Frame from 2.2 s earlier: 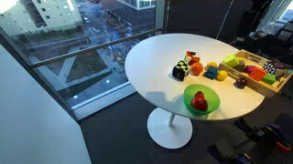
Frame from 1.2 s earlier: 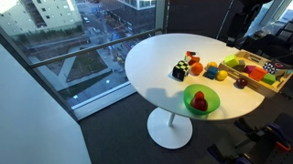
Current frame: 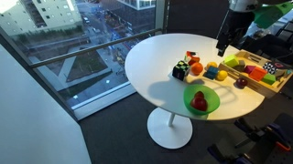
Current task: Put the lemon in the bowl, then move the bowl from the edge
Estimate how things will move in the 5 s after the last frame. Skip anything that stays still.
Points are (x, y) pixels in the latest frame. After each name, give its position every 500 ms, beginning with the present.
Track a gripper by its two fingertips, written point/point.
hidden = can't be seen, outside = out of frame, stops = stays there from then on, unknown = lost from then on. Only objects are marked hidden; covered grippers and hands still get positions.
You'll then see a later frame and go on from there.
gripper: (234, 47)/(221, 56) (239, 53)/(226, 61) (244, 60)/(232, 67) (243, 61)/(231, 67) (245, 62)/(232, 69) (240, 67)/(229, 73) (230, 68)/(222, 75) (228, 69)/(222, 76) (228, 70)/(222, 77) (223, 72)/(218, 79) (221, 75)/(217, 80)

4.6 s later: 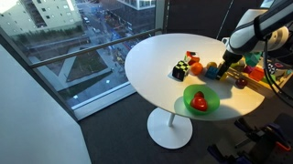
yellow lemon: (222, 75) (221, 73) (221, 70) (219, 66) (216, 66) (213, 66) (211, 67) (209, 68) (207, 72) (204, 76) (201, 80)
gripper: (223, 72)/(217, 79) (221, 74)/(217, 79) (222, 69)/(217, 74) (220, 66)/(214, 70) (214, 65)/(208, 70) (214, 65)/(208, 70) (214, 66)/(208, 70) (210, 67)/(205, 72) (201, 69)/(196, 74) (198, 73)/(194, 79) (200, 78)/(198, 85)

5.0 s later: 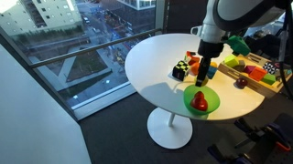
yellow lemon: (201, 80) (200, 87) (200, 88) (196, 90) (193, 92) (194, 92) (194, 92) (194, 92) (194, 92) (198, 92) (202, 91)
green bowl: (201, 99) (201, 99) (201, 99) (201, 99) (201, 99) (201, 99) (201, 99) (201, 99) (202, 99) (206, 98) (210, 97)
gripper: (200, 78)/(198, 85) (200, 84)/(198, 92) (199, 85)/(197, 94) (202, 84)/(199, 96) (203, 84)/(201, 96) (209, 82)/(207, 93) (216, 79)/(212, 91) (216, 80)/(211, 91) (216, 83)/(211, 94) (217, 84)/(212, 95) (224, 83)/(218, 93)

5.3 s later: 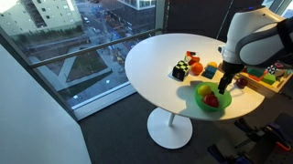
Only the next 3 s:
yellow lemon: (204, 91) (208, 89) (211, 88) stops
green bowl: (213, 97) (217, 96) (221, 95) stops
gripper: (228, 83)/(221, 93) (235, 83)/(227, 92) (237, 78)/(228, 87) (232, 68)/(222, 76) (229, 61)/(220, 68) (236, 51)/(228, 58) (246, 40)/(236, 47)

